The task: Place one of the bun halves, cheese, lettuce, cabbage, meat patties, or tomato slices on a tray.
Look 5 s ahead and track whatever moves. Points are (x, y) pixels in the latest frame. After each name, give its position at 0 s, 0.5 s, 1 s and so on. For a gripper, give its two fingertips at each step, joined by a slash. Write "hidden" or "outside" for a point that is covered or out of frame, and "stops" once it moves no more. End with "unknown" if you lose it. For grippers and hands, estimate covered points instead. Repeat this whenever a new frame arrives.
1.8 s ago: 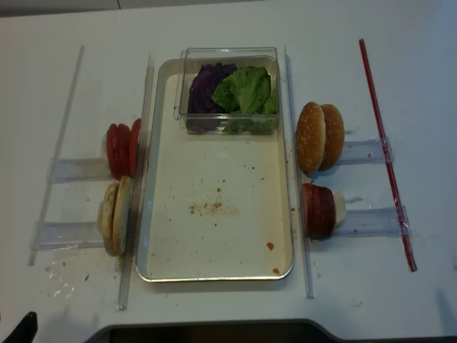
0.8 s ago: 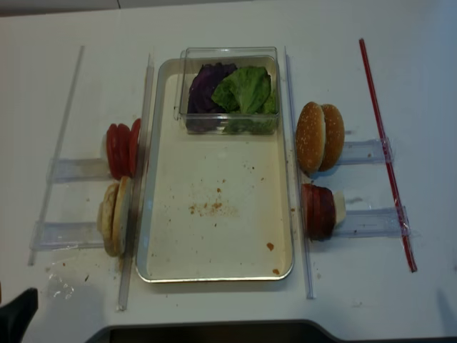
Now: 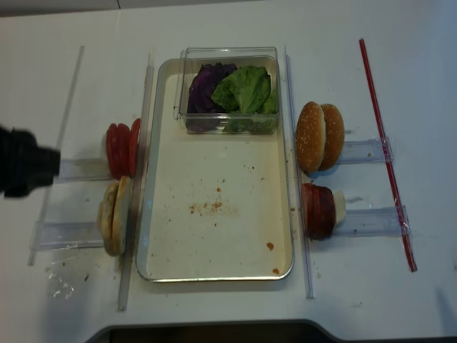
left gripper: (51, 182)/(23, 193) (63, 162)/(37, 164) (72, 160)/(45, 160) (102, 173)/(72, 173) (132, 189)/(100, 187) (135, 193)/(104, 191) (140, 201)/(111, 199) (145, 208)/(117, 207) (144, 211)/(120, 210) (136, 210)/(119, 209) (131, 209)/(115, 206)

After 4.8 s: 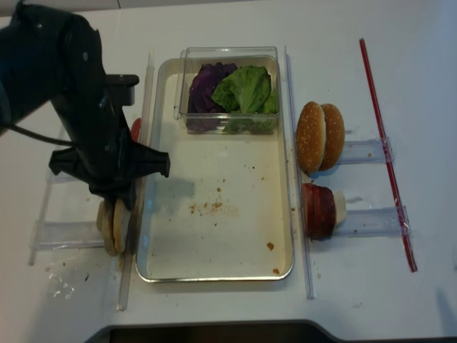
plain pale bun half: (122, 214) (122, 214) (123, 212) (124, 207) (143, 206) (168, 204) (199, 202) (222, 201) (227, 193) (225, 190) (225, 196)
left gripper: (131, 209)/(115, 207) (131, 209)/(115, 206) (131, 206)/(115, 203) (131, 202)/(115, 199) (149, 202)/(133, 199) (172, 200)/(157, 197) (202, 198)/(188, 195) (223, 198)/(211, 194) (227, 189)/(216, 187) (225, 186)/(214, 185) (225, 191)/(212, 191)

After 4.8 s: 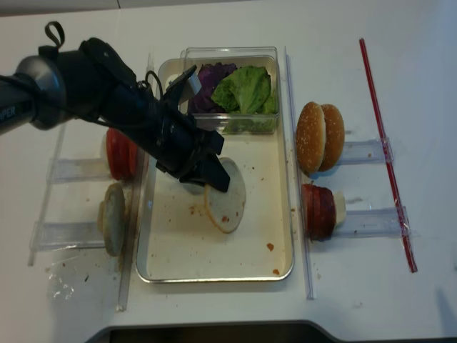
plain pale bun half: (225, 195) (225, 196) (229, 202) (232, 206) stops
left gripper: (226, 191)/(214, 189) (225, 191)/(211, 192) (222, 189)/(206, 193) (207, 185)/(193, 188) (198, 169)/(180, 169) (180, 152)/(158, 149) (139, 155)/(114, 153) (91, 182)/(64, 181) (62, 229)/(35, 240) (35, 289)/(21, 317) (25, 309)/(11, 332)

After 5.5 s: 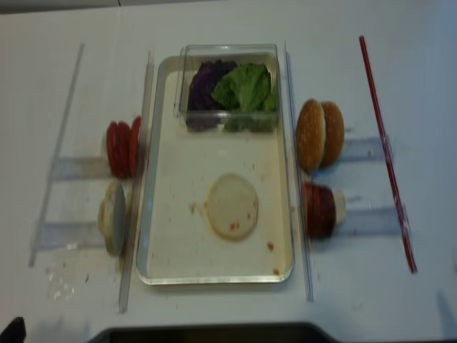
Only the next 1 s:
left gripper: (21, 318)/(0, 331) (25, 314)/(0, 323) (27, 312)/(0, 319)

